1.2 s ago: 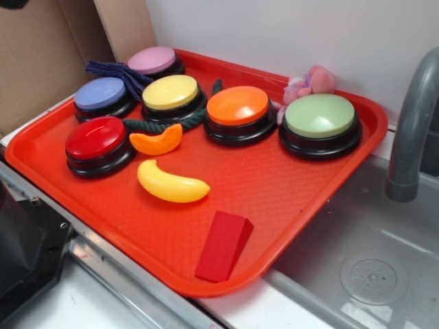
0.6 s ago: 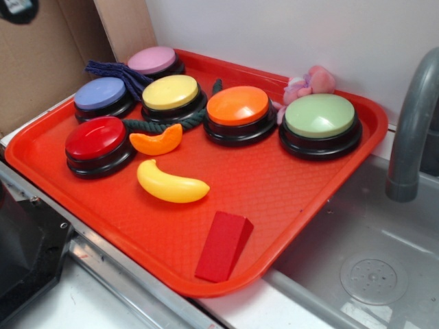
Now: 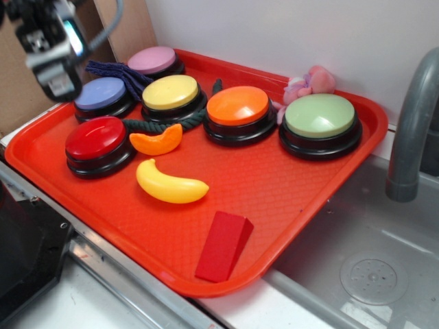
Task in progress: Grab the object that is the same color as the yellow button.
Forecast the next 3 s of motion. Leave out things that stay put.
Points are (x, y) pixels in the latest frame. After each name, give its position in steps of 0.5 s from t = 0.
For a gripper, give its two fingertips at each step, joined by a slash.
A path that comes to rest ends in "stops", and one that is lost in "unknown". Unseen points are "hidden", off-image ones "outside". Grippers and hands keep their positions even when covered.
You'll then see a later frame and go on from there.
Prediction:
yellow toy banana: (169, 185) (169, 185) (169, 185) (169, 185) (167, 186) (144, 138) (120, 90)
robot's right gripper: (81, 53)/(84, 82) (139, 112)/(126, 145) (159, 143)/(146, 183) (174, 171)/(162, 212) (179, 181)/(172, 212) (169, 174)/(173, 199) (137, 109)/(158, 124)

